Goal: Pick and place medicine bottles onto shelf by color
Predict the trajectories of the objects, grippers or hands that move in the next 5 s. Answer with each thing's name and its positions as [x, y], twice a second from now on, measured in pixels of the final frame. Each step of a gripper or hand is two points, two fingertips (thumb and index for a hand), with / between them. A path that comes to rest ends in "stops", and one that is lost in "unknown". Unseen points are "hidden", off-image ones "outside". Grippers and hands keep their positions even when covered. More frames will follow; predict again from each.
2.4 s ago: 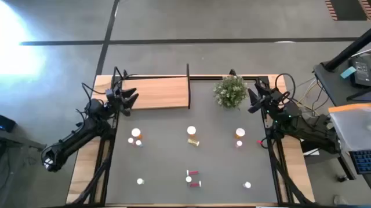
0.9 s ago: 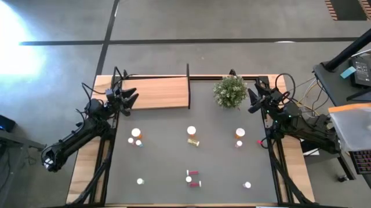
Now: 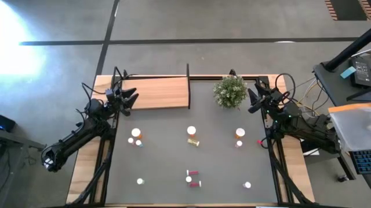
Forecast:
robot's left gripper: [139, 90]/[141, 95] [139, 90]/[141, 95] [139, 90]/[141, 95] [139, 90]/[141, 95] [139, 90]/[141, 95] [139, 90]/[141, 94] [138, 88]/[140, 93] [144, 81]/[146, 85] [152, 79]/[156, 79] [150, 89]/[155, 85] [146, 103]/[152, 98]

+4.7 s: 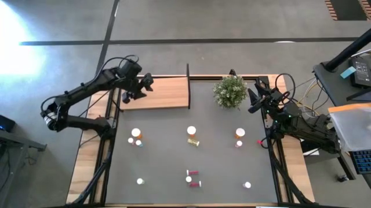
large orange medicine bottle with white cap: [137, 134] [137, 134] [137, 134] [137, 134] [137, 134] [137, 134] [137, 134] [137, 133] [138, 130] [142, 118] [146, 107]
robot's left gripper: [147, 96]/[152, 91] [146, 109]/[152, 104] [136, 119]/[144, 117] [131, 122]/[140, 121] [128, 126]/[141, 124] [129, 131]/[142, 131] [130, 133]/[142, 133] [133, 133]/[140, 133] [133, 128]/[140, 128] [136, 117]/[143, 118] [143, 106]/[150, 107]

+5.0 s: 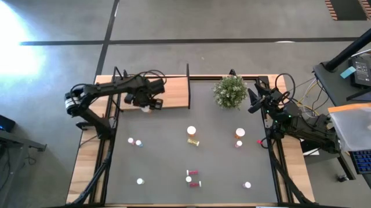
large orange medicine bottle with white cap: [146, 107] [147, 100] [144, 95] [140, 90] [137, 85] stops
gloved human hand: outside outside outside [136, 207]/[138, 201] [128, 202]/[130, 195] [126, 199]/[128, 192] [126, 200]/[128, 193] [126, 200]/[129, 193] [126, 199]/[132, 192] outside outside
robot's left gripper: [143, 106]/[150, 107] [144, 99]/[151, 98] [139, 95]/[145, 91] [136, 93]/[140, 87] [134, 86]/[137, 81] [133, 86]/[136, 80] [133, 86]/[136, 80] [132, 86]/[136, 79] [131, 81]/[139, 73] [134, 90]/[144, 83] [137, 110]/[149, 105]

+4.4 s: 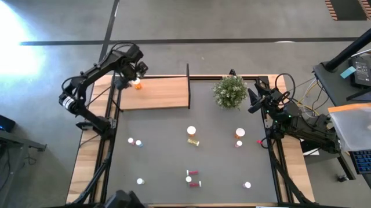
small pink medicine bottle with white cap: [132, 142] [132, 142] [132, 142] [132, 142] [132, 142] [132, 142] [132, 142] [133, 140] [135, 133] [141, 121] [147, 101]
robot's left gripper: [132, 86]/[141, 79] [138, 106]/[149, 100] [130, 125]/[142, 120] [125, 145]/[135, 136] [128, 146]/[136, 136] [129, 145]/[135, 138] [130, 143]/[133, 140] [131, 141]/[134, 138] [133, 134]/[136, 131] [139, 121]/[142, 119] [146, 102]/[149, 100]

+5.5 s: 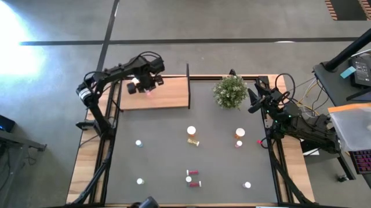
small pink medicine bottle with white cap: [148, 92] [145, 83] [148, 83] [150, 83] [150, 83] [150, 83] [150, 83] hidden hidden [150, 83] [150, 83]
robot's left gripper: [145, 92]/[148, 90] [143, 85]/[147, 84] [145, 83]/[149, 82] [146, 83]/[150, 83] [147, 83]/[151, 82] [145, 82]/[153, 80] [145, 83]/[154, 79] [140, 104]/[150, 101] [136, 120]/[147, 117] [133, 139]/[143, 136] [133, 144]/[143, 140]

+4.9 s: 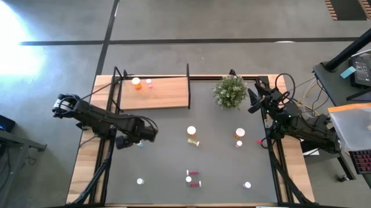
small blue medicine bottle with white cap: [139, 143] [140, 144] [144, 138] [151, 122] [158, 106] [161, 96] [160, 89] [158, 85] stops
robot's left gripper: [133, 144]/[143, 140] [138, 144]/[144, 142] [142, 143]/[145, 142] [148, 127]/[152, 126] [157, 105]/[160, 105] [160, 95]/[163, 95] [157, 88]/[160, 88] [157, 84]/[160, 84] [156, 84]/[160, 84] [156, 81]/[162, 81] [158, 72]/[165, 72]

